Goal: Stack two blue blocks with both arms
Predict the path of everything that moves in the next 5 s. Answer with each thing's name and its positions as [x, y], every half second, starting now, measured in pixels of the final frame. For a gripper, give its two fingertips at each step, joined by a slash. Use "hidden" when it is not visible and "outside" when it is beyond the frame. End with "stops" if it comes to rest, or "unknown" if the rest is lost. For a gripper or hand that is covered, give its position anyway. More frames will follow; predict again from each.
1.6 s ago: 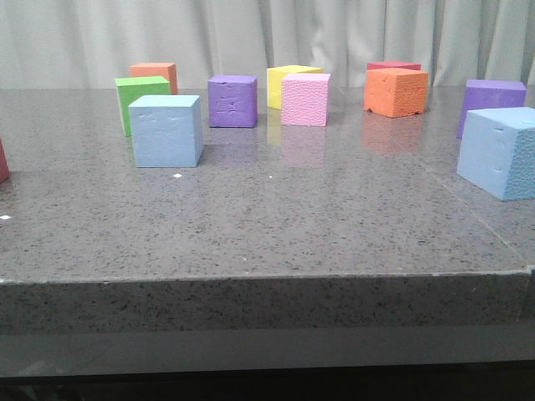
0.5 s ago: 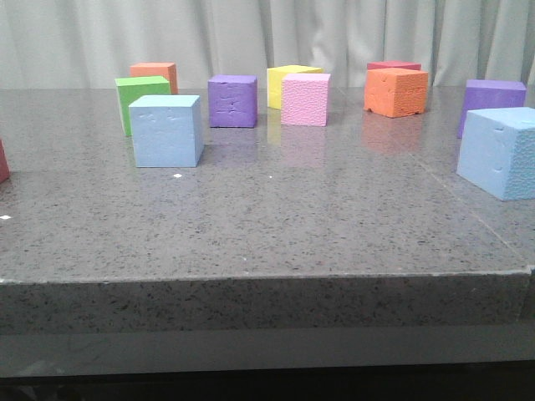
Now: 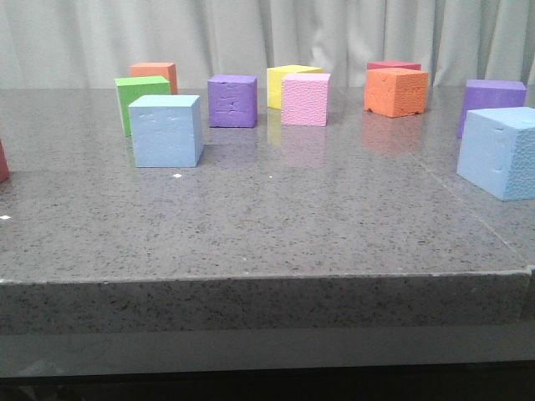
robot's right gripper: outside outside outside outside outside outside outside outside outside outside [494, 85]/outside

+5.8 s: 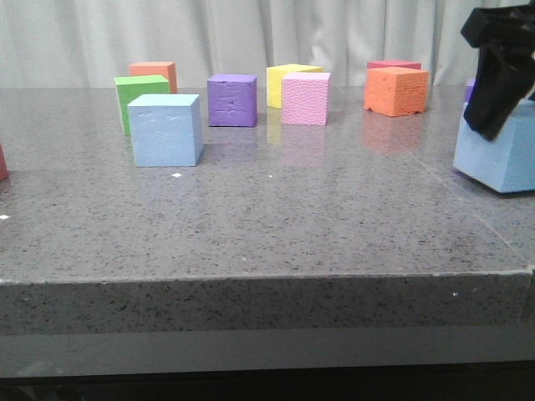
light blue foam block: [502, 145] [414, 146] [327, 147] [275, 150] [270, 157] [267, 160] stops
robot's right gripper: [480, 107]/[531, 113] [411, 8]/[453, 12] [258, 55]/[303, 77] [243, 115]/[285, 126] [238, 116]/[291, 127] [237, 51]/[296, 70] outside outside outside outside outside

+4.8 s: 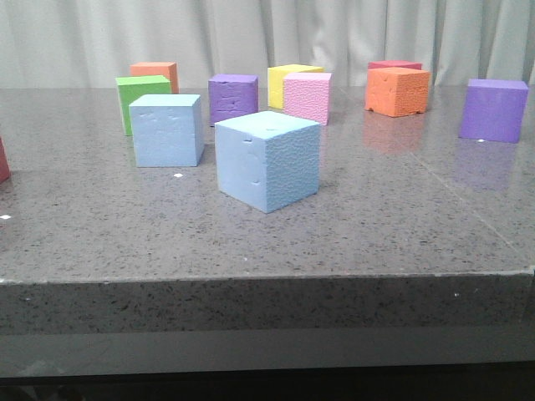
light blue foam block: [166, 130] [166, 130] [166, 130] [166, 125] [164, 111] [163, 98] [174, 56] [193, 0] [230, 26] [259, 60] [260, 65]
robot's left gripper: outside outside [120, 34]/[184, 26] [139, 100]/[201, 97] [144, 116]/[200, 115] [147, 110]/[187, 108] [150, 25]/[191, 19] outside outside [238, 41]/[285, 34] [239, 52]/[285, 47]

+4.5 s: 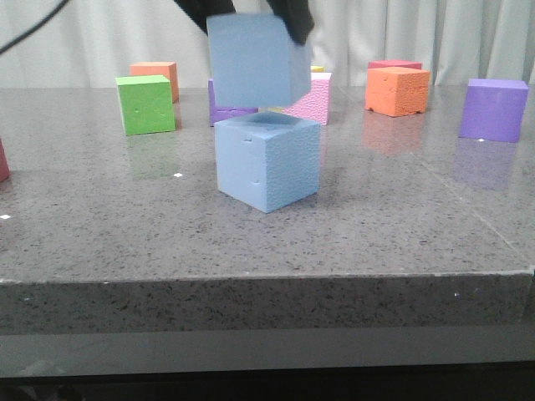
light blue foam block: [259, 60] [260, 65] [260, 70] [261, 76] [262, 84] stops
robot's left gripper: [238, 40]/[285, 33] [239, 52]/[285, 47] [240, 52]/[286, 47] [239, 52]/[287, 47] [239, 68]/[287, 65] [238, 83]/[294, 81] [239, 83]/[297, 81] [238, 30]/[297, 24] outside outside outside

